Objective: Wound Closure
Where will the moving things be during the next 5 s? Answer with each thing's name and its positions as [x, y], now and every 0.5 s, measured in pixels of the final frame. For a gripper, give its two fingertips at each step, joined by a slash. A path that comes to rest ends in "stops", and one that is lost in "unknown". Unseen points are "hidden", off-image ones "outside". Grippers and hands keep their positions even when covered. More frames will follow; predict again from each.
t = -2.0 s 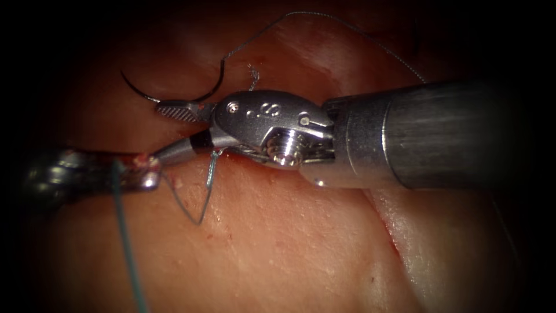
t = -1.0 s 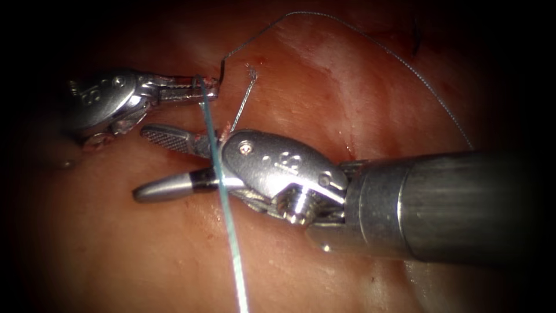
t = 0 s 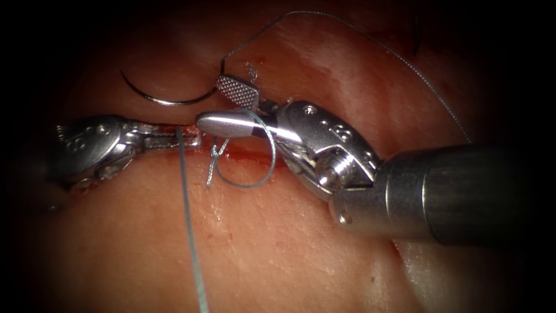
left gripper: [201, 131]/[200, 143] [197, 104]/[196, 117] [211, 86]/[210, 97] [211, 101]/[210, 113] [206, 119]/[205, 130] [202, 143]/[201, 155] [207, 150]/[206, 161] [214, 147]/[213, 159] [214, 148]/[213, 161] [210, 145]/[209, 157] [192, 122]/[191, 134]
right gripper: [218, 81]/[196, 121] [211, 115]/[193, 156] [177, 139]/[162, 185] [181, 120]/[167, 169] [214, 93]/[200, 139] [226, 89]/[202, 125] [231, 85]/[201, 112] [231, 81]/[199, 104] [221, 78]/[188, 99] [213, 78]/[182, 98] [211, 95]/[194, 107]

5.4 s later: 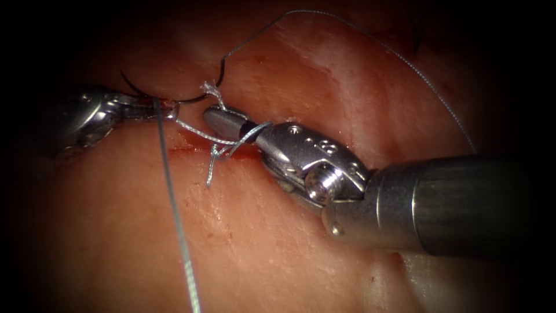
blue-green suture thread: [262, 129] [276, 125] [290, 121] [298, 120] [302, 120] [306, 120] [309, 120] [308, 120] [303, 120] [307, 120] [313, 122]
right gripper: [209, 108]/[204, 115] [207, 135]/[202, 142] [205, 162]/[200, 170] [201, 176]/[195, 183] [195, 174]/[190, 182] [192, 170]/[187, 178] [190, 173]/[185, 182] [187, 179]/[182, 188] [183, 185]/[178, 194] [182, 190]/[177, 199] [185, 204]/[179, 213]

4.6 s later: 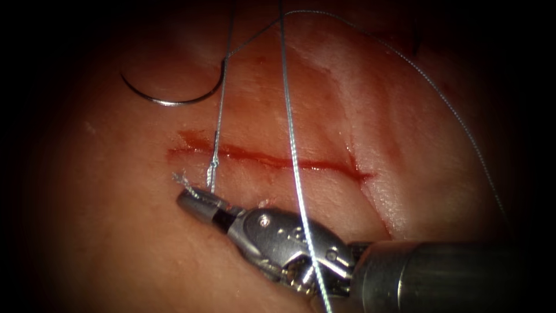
blue-green suture thread: [309, 120] [314, 123] [321, 124] [325, 122] [322, 123] [316, 124] [322, 124] [325, 124] [323, 124] [328, 124] [335, 124]
right gripper: [182, 191]/[177, 200] [185, 208]/[180, 217] [187, 212]/[181, 222] [213, 218]/[182, 264] [232, 212]/[197, 267] [248, 203]/[215, 260] [242, 150]/[207, 195] [236, 106]/[198, 142] [225, 101]/[189, 135] [206, 95]/[169, 129] [189, 92]/[158, 121]

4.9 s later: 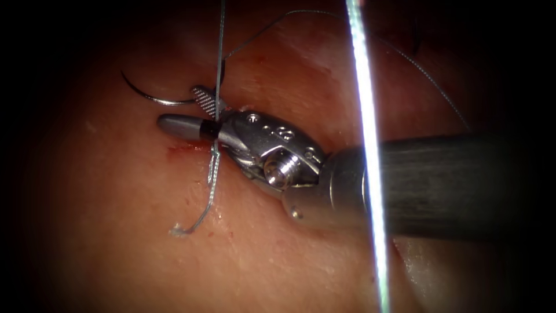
blue-green suture thread: [334, 124] [339, 124] [336, 124] [320, 123] [306, 123] [293, 120] [287, 121] [276, 109] [273, 111] [255, 125] [245, 130]
left gripper: outside outside outside outside outside [196, 70]/[174, 201] [193, 114]/[175, 228] [151, 144]/[134, 254] [122, 143]/[111, 239] [183, 186]/[179, 241] [206, 209]/[205, 231]
right gripper: [194, 89]/[158, 121] [171, 107]/[155, 124] [180, 121]/[171, 136] [233, 132]/[215, 162] [275, 143]/[248, 186] [265, 153]/[239, 197] [259, 159]/[233, 203] [258, 161]/[232, 206] stops

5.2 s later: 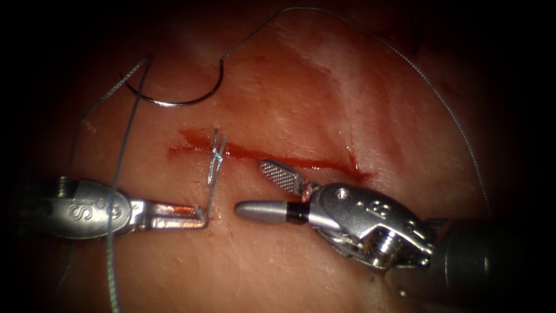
blue-green suture thread: [243, 130] [235, 130] [234, 130] [234, 130] [234, 130] [233, 130] [231, 130] [228, 130] [227, 130] [226, 130] [230, 129]
left gripper: [205, 213]/[205, 223] [191, 160]/[190, 171] [199, 114]/[199, 126] [202, 114]/[202, 126] [202, 115]/[202, 128] [186, 116]/[186, 128] outside outside outside outside outside
right gripper: [261, 164]/[235, 209] [246, 160]/[226, 215] [206, 136]/[187, 193] [182, 119]/[164, 171] [170, 121]/[155, 168] [170, 120]/[158, 156] [208, 115]/[189, 172] [258, 125]/[239, 182] [269, 128]/[249, 186] stops

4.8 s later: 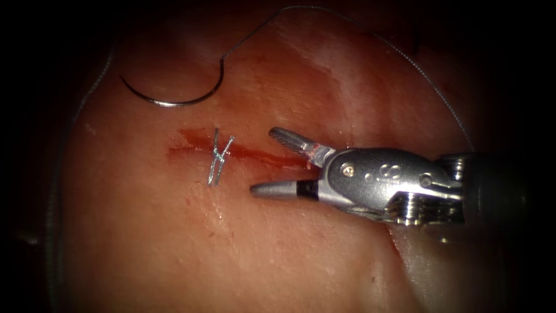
curved suture needle: [176, 91] [176, 91] [176, 91] [176, 91] [176, 91] [174, 90] [202, 81] [215, 94] [223, 105] [233, 111] [249, 126]
blue-green suture thread: [225, 130] [238, 127] [242, 126] [241, 126] [238, 126] [233, 123] [227, 122] [227, 123] [229, 123] [237, 127] [253, 135]
left gripper: outside [167, 137]/[165, 232] [193, 87]/[192, 175] [263, 37]/[268, 88] [193, 65]/[196, 112] [172, 98]/[173, 116] [201, 98]/[200, 114] [214, 111]/[214, 128] [222, 123]/[222, 140] [232, 121]/[230, 152] [243, 119]/[234, 179]
right gripper: [270, 131]/[250, 190] [268, 132]/[249, 190] [276, 130]/[257, 188] [294, 123]/[274, 183] [299, 123]/[279, 183] [301, 123]/[281, 183] [314, 106]/[292, 154] [307, 76]/[289, 108] [284, 60]/[270, 82] [265, 72]/[256, 94] [278, 94]/[273, 113]

